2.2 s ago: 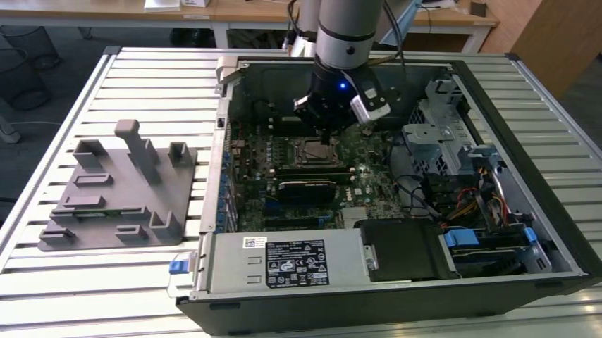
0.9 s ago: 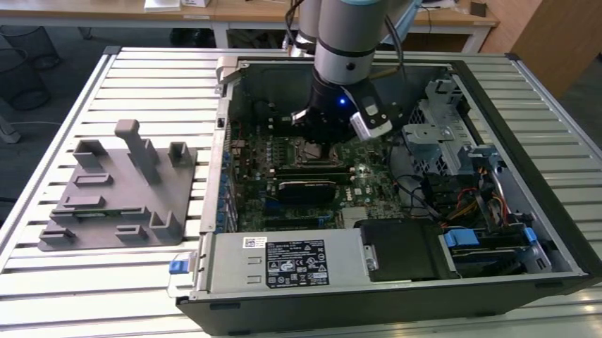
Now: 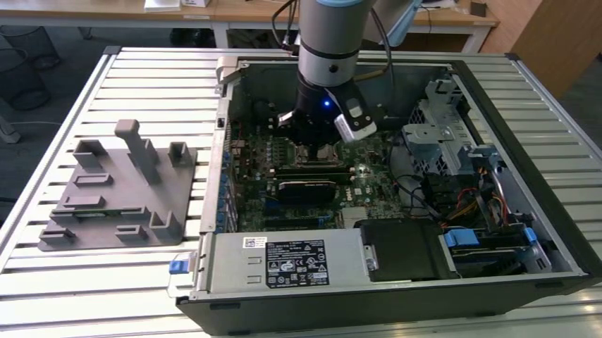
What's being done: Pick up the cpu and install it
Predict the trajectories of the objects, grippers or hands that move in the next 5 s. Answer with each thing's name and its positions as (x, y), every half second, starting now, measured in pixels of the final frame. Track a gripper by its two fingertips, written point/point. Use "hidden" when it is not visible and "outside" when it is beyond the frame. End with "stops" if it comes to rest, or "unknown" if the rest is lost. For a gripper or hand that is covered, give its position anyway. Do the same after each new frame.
gripper: (312, 166)/(312, 166) (311, 167)/(311, 167) (312, 170)/(311, 170) (309, 171)/(309, 171) (308, 173)/(307, 173) (307, 175)/(307, 175) (303, 176)/(303, 176) (301, 175)/(301, 175) stops

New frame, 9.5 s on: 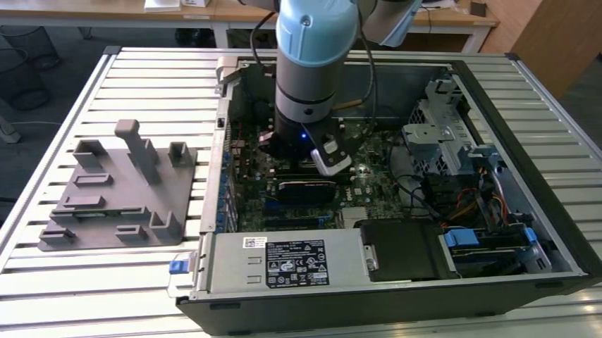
gripper: (295, 174)/(294, 174) (294, 172)/(294, 172) (294, 171)/(294, 171) (294, 170)/(294, 170) (294, 169)/(294, 169) (294, 165)/(294, 165) (295, 162)/(295, 162) (299, 161)/(299, 161) (307, 161)/(307, 161) (308, 156)/(308, 156) (309, 156)/(308, 156)

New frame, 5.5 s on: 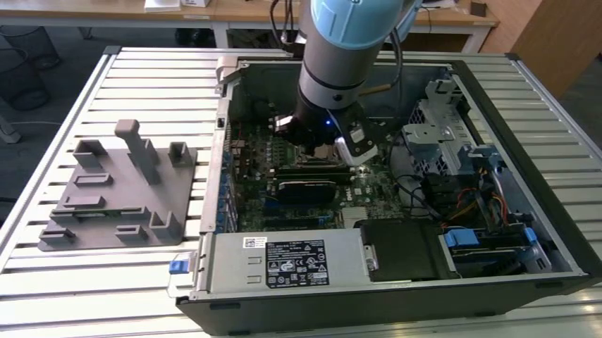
gripper: (309, 160)/(309, 160) (310, 163)/(309, 163) (309, 166)/(309, 166) (306, 169)/(306, 169) (304, 172)/(303, 172) (301, 174)/(301, 174) (301, 175)/(301, 175) (300, 177)/(300, 177) stops

